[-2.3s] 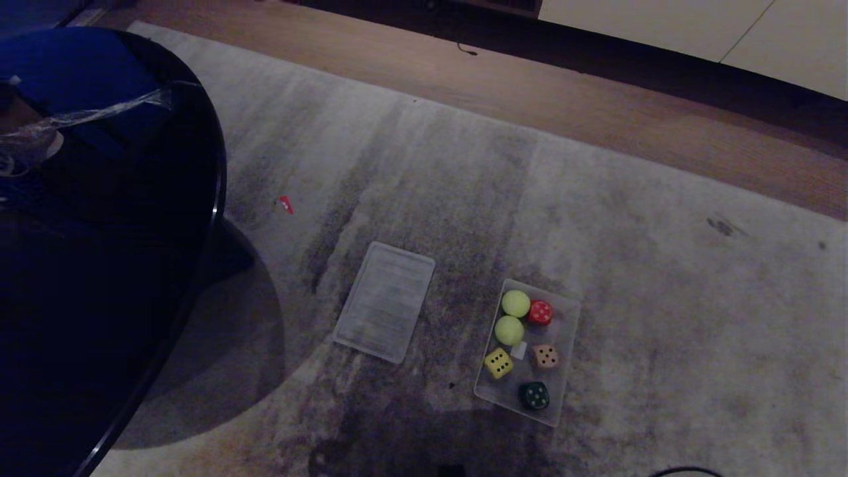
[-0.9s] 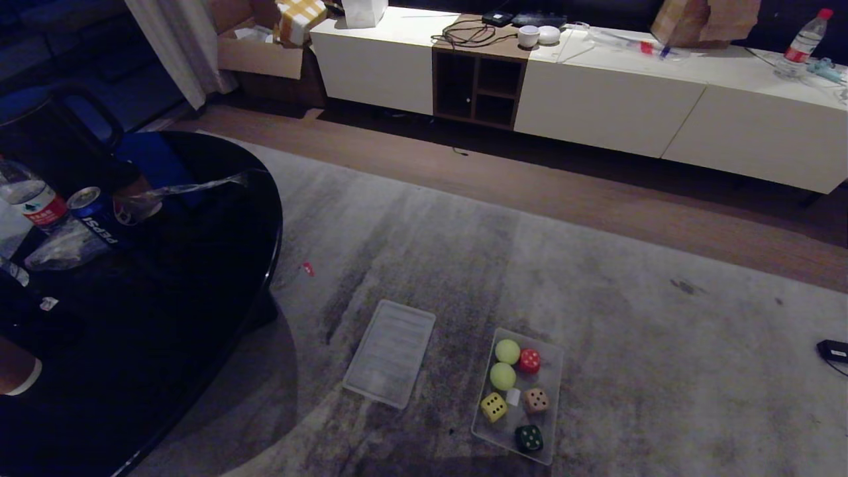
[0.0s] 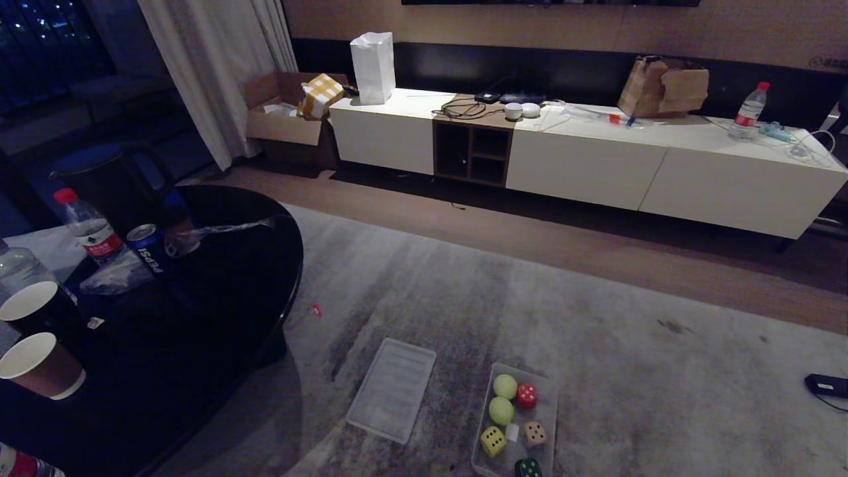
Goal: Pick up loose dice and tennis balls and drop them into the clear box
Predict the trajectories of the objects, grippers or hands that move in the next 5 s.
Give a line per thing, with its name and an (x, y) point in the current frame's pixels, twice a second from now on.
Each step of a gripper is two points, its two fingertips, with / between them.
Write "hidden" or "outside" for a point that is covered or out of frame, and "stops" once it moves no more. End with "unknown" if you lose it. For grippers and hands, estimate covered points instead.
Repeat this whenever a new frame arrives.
clear plastic lid: (392, 390) (392, 396) (392, 396) (425, 394) (458, 392) (514, 400) (555, 410) (571, 415) (587, 421) (591, 405) (593, 387)

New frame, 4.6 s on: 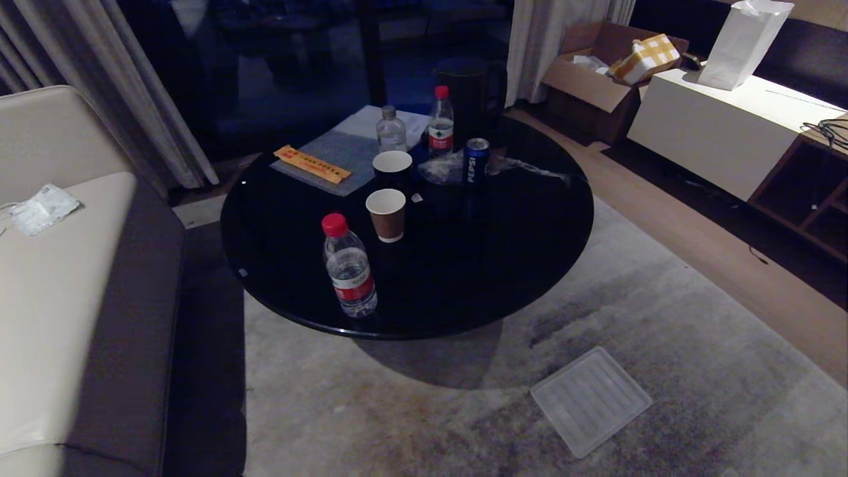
clear plastic lid: (591, 401) (593, 383) (598, 365) (603, 347) (610, 331) (618, 315) (626, 300) (629, 295) stops
robot's right gripper: outside outside outside outside outside outside outside outside outside (820, 362)/(822, 362) (775, 328)/(776, 328)

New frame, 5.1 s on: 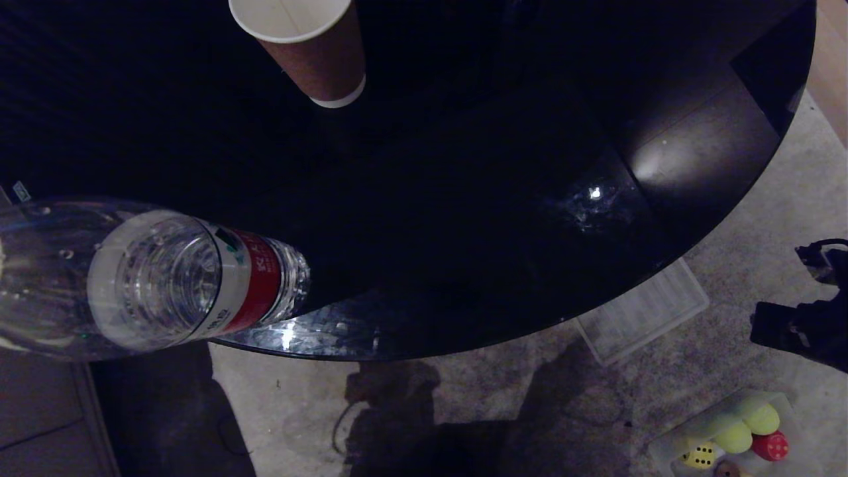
clear plastic lid: (631, 294) (631, 294) (631, 294) (631, 294) (631, 294) (630, 295) (629, 296) (646, 302) (694, 330) (712, 283) (705, 241)
robot's right gripper: (761, 319)/(763, 320) (732, 308)/(734, 308) (699, 304)/(729, 303) (689, 296)/(724, 293) (684, 295)/(720, 288) (686, 296)/(713, 290) (699, 303)/(700, 303) (718, 311)/(719, 311) (783, 355)/(783, 355) (806, 319)/(806, 320) (802, 292)/(803, 293)

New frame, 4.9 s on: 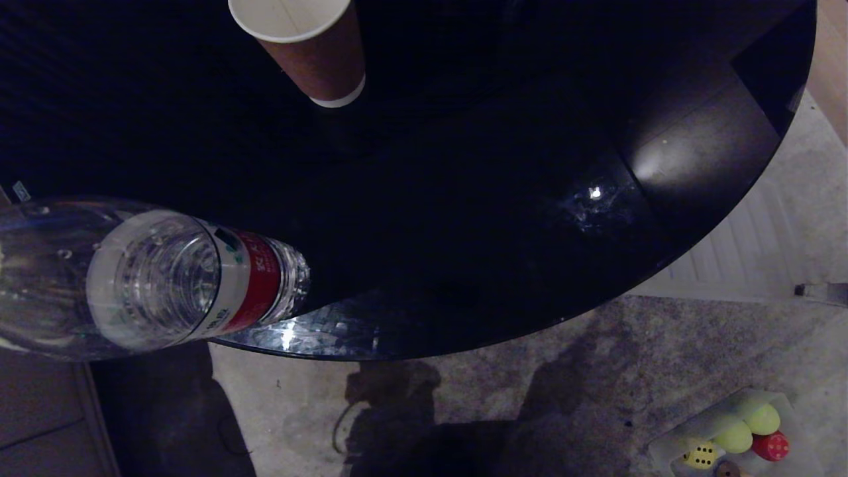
clear plastic lid: (706, 238) (696, 255) (682, 280) (674, 345) (683, 350) (698, 369) (708, 392) (716, 415) (717, 432) stops
robot's right gripper: (803, 292)/(804, 292) (803, 302)/(804, 302) (805, 325)/(806, 325) (810, 386)/(812, 386) (832, 409)/(833, 409) outside outside outside outside stops

